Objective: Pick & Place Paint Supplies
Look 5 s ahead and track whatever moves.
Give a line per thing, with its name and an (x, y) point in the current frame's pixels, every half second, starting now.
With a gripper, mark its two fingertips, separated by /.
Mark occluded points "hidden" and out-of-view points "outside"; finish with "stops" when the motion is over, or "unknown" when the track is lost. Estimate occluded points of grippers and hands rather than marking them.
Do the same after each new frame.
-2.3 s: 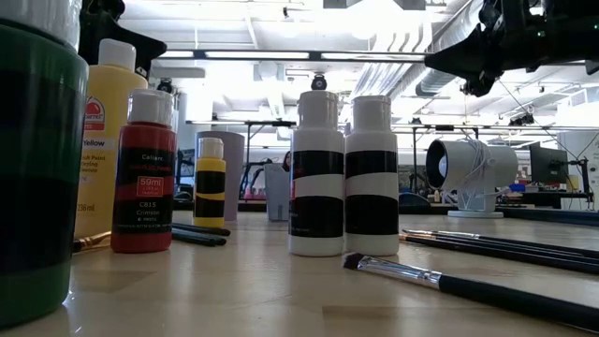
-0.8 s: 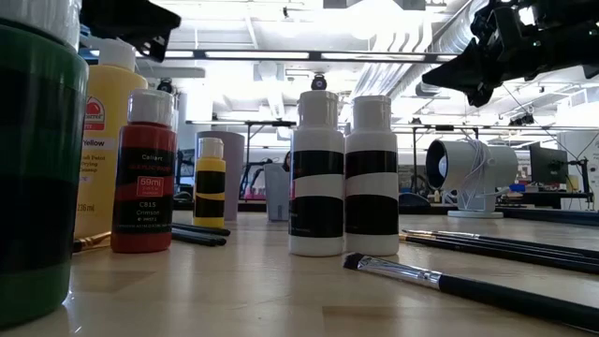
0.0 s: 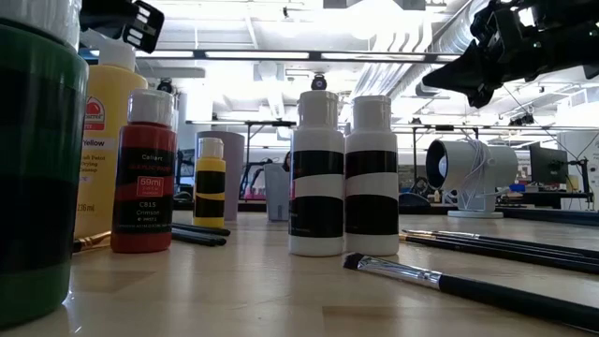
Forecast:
large light yellow paint bottle: (109, 145) (109, 145) (109, 145) (109, 145) (109, 145) (109, 144) (113, 143) (116, 140) (126, 123) (180, 112) (235, 101)
robot's left gripper: (131, 9)/(130, 8) (137, 39)/(92, 17) (133, 67)/(76, 45) (148, 75)/(93, 54) (149, 73)/(96, 53) (140, 71)/(108, 58) (150, 78)/(126, 64) (155, 77)/(136, 63) (159, 63)/(149, 51) (211, 8)/outside (271, 20)/(273, 13)

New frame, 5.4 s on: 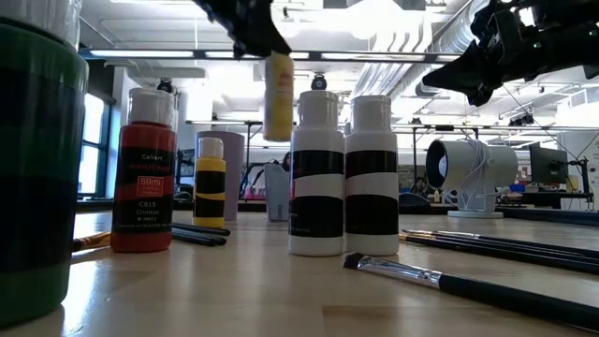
large light yellow paint bottle: (278, 93) (303, 119) hidden hidden hidden hidden hidden hidden hidden hidden hidden
robot's left gripper: (289, 61)/(291, 55) (311, 90)/(313, 85) (316, 107)/(319, 102) (322, 124)/(326, 120) (325, 127)/(329, 123) (325, 127)/(328, 124) (330, 134)/(333, 131) (329, 138)/(334, 133) stops

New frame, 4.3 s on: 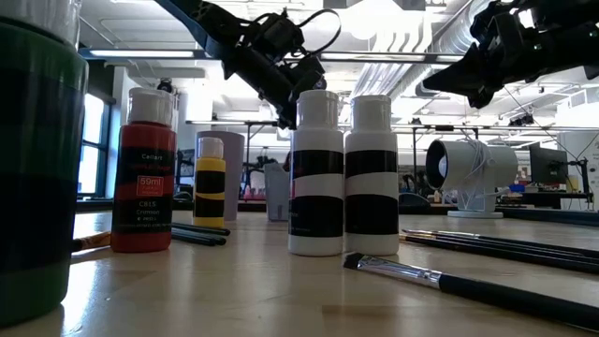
robot's left gripper: (328, 139)/(333, 135) (328, 139)/(333, 136) (327, 139)/(335, 134) (333, 127)/(341, 119) (320, 108)/(326, 97) (320, 79)/(322, 74) (305, 82)/(305, 82) (264, 65)/(264, 65) (261, 66)/(261, 66) (292, 12)/(292, 12) outside
robot's right gripper: (425, 84)/(425, 84) (425, 84)/(425, 84) (425, 84)/(425, 85) (425, 85)/(425, 86) (425, 86)/(425, 86) (425, 86)/(425, 86) (425, 87)/(425, 87) (424, 97)/(424, 97) (419, 101)/(419, 101) stops

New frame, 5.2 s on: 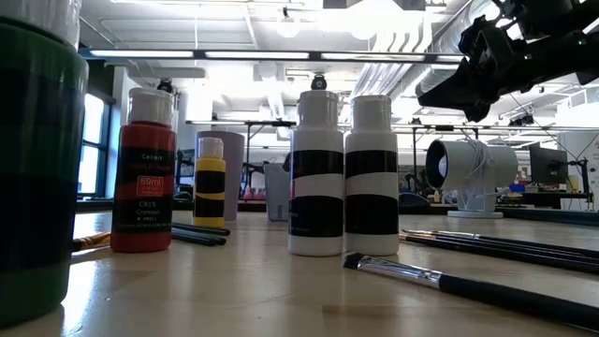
robot's left gripper: outside outside outside (256, 48)/(256, 47) (272, 93)/(272, 93) (291, 114)/(291, 114) (292, 105)/(292, 105) (266, 78)/(266, 78) (196, 33)/(196, 33) (167, 38)/(167, 38) (171, 50)/(171, 50)
robot's right gripper: (419, 102)/(419, 102) (419, 102)/(419, 102) (420, 101)/(420, 101) (419, 98)/(419, 98) (417, 89)/(417, 89) (417, 91)/(417, 91) (417, 94)/(417, 94) (419, 97)/(419, 98) stops

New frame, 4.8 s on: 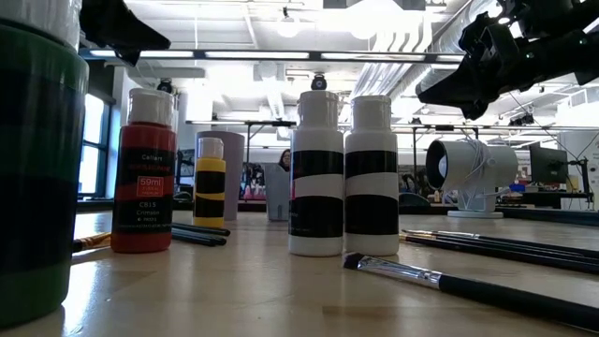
robot's left gripper: (170, 46)/(170, 46) (173, 54)/(173, 54) (171, 54)/(171, 54) (161, 70)/(161, 70) (175, 106)/(170, 105) (171, 154)/(150, 150) (158, 189)/(132, 187) (163, 213)/(138, 213) (160, 225)/(134, 227) (155, 228)/(141, 229) (133, 232)/(133, 232)

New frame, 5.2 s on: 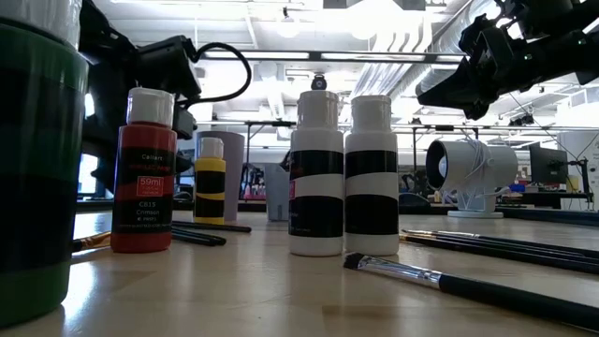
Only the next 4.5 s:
black-handled paintbrush: (187, 225) (183, 212) (197, 155) (238, 95) (252, 83) (256, 82) (256, 83) (257, 85) (261, 83) (266, 81)
robot's left gripper: (130, 231)/(129, 231) (132, 197)/(132, 197) (151, 141)/(151, 141) (189, 90)/(188, 90) (197, 87)/(197, 87) (201, 86)/(201, 86) (201, 86)/(201, 86) (202, 88)/(202, 88) (205, 87)/(205, 87) (214, 83)/(214, 83)
robot's right gripper: (419, 101)/(419, 101) (419, 101)/(419, 101) (419, 101)/(419, 101) (415, 67)/(414, 68) (400, 37)/(399, 37) (341, 12)/(341, 12) (334, 33)/(334, 34) (306, 43)/(306, 43) (308, 40)/(306, 49) (297, 76)/(297, 85)

